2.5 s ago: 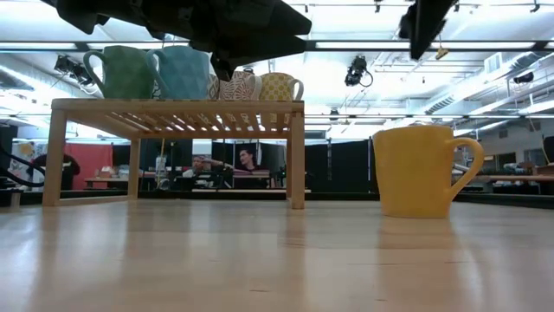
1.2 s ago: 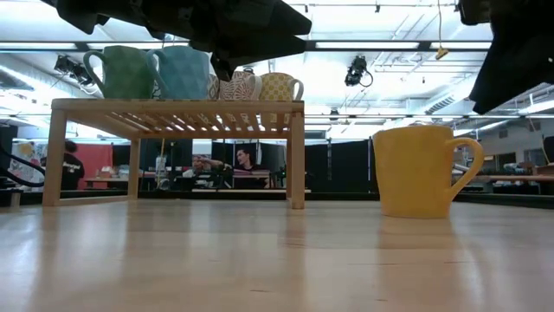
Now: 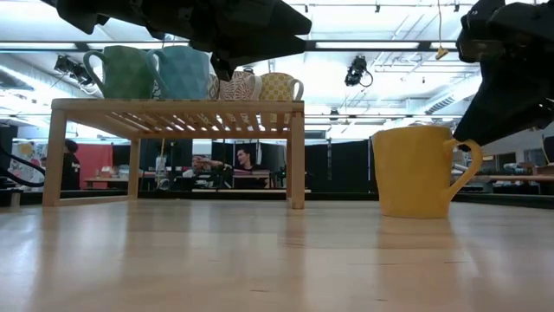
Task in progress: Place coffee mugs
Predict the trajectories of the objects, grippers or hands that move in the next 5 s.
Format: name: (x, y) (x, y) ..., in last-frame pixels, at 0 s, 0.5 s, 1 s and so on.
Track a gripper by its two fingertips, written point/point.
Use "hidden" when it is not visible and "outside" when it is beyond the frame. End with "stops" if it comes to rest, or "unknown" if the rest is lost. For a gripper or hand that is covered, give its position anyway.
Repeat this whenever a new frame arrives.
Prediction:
yellow faceted mug: (420, 171) (419, 171) (419, 171) (414, 170) (380, 144) (330, 99) (273, 49) (245, 57) (235, 74) (229, 74) (229, 75)
robot's left gripper: (304, 47)/(307, 29) (304, 47)/(307, 29) (304, 47)/(307, 29) (302, 30)/(305, 10) (255, 39)/(252, 24) (192, 65)/(181, 47) (165, 69)/(148, 52) (164, 73)/(147, 56) stops
robot's right gripper: (456, 139)/(462, 149) (460, 171)/(465, 175) (464, 179)/(469, 182) (459, 179)/(461, 180) (447, 156)/(448, 158) (367, 79)/(370, 83) (295, 32)/(299, 37) (265, 49)/(269, 52) (255, 72)/(260, 74) (244, 71)/(250, 75) (244, 72)/(250, 76)

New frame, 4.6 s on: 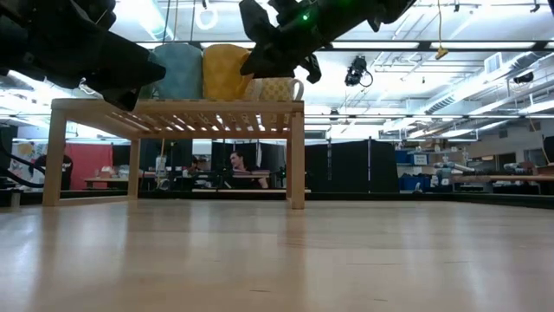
robot's right gripper: (244, 72)/(250, 75) (246, 74)/(252, 76) (245, 75)/(251, 78) (241, 73)/(252, 79) (250, 34)/(263, 45) outside outside outside outside outside outside

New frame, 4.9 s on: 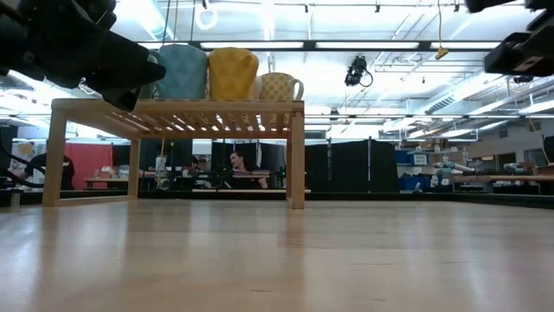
pink faceted mug: hidden hidden (435, 166) (417, 168) (399, 170) (391, 171) stops
robot's right gripper: outside (457, 145)/(449, 146) (375, 155)/(369, 155) (367, 159)/(361, 159) (370, 160)/(355, 159) (366, 146)/(351, 144) (395, 57)/(384, 67) (467, 77)/(461, 86) (465, 142)/(460, 144) (439, 156)/(439, 157) (433, 158)/(433, 159)

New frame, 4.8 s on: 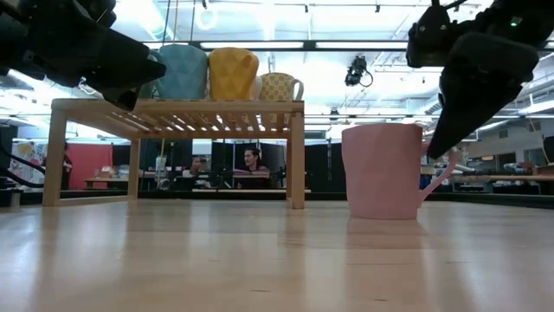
yellow faceted mug: (233, 75) (233, 75) (233, 75) (233, 75) (232, 76) (229, 78) (229, 79) (229, 79) (229, 79) (222, 78) (222, 78)
pink faceted mug: (391, 171) (390, 170) (386, 168) (363, 129) (340, 80) (318, 80) (318, 80) (303, 37) (287, 64) (272, 78) (271, 80)
robot's right gripper: (431, 156)/(432, 157) (435, 159)/(435, 160) (431, 156)/(431, 157) (408, 120)/(408, 122) (370, 63)/(373, 65) (338, 60)/(341, 63) (340, 57)/(344, 60) (327, 23)/(330, 27) (307, 49)/(311, 50) (290, 68)/(295, 69) (291, 71)/(296, 71)

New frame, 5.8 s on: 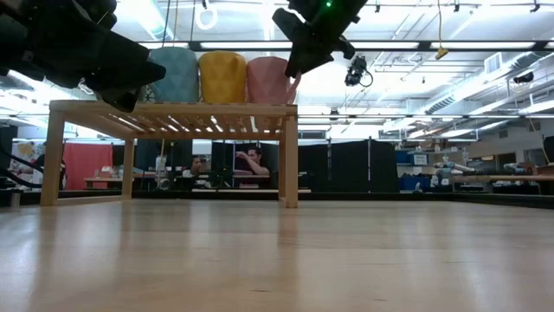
robot's left gripper: (164, 73)/(147, 56) (164, 73)/(147, 56) (164, 73)/(147, 56) (164, 73)/(147, 56) (164, 73)/(147, 56) (164, 73)/(147, 56) (168, 63)/(151, 45) (188, 45)/(175, 31) (165, 31)/(150, 19) (144, 28)/(129, 17) (135, 27)/(120, 16)
robot's right gripper: (288, 76)/(293, 77) (288, 78)/(294, 79) (288, 78)/(294, 80) (286, 78)/(293, 80) (284, 78)/(293, 81) (286, 52)/(294, 58) outside outside outside outside outside/(451, 11)

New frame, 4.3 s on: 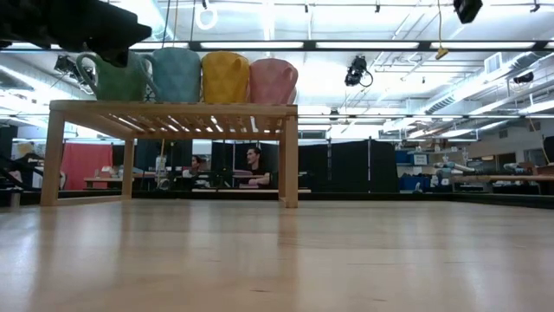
robot's left gripper: (152, 31)/(138, 20) (137, 28)/(122, 17) (129, 24)/(113, 13) (121, 27)/(104, 16) (118, 24)/(101, 12) (116, 29)/(99, 19) (126, 62)/(111, 52) (137, 67)/(127, 63) (142, 72)/(132, 67) (143, 77)/(132, 72) (143, 77)/(133, 72)
robot's right gripper: outside outside/(443, 7) outside/(458, 11) (456, 22)/(444, 36) (449, 45)/(436, 58) (437, 72)/(428, 82) (435, 77)/(427, 86) stops

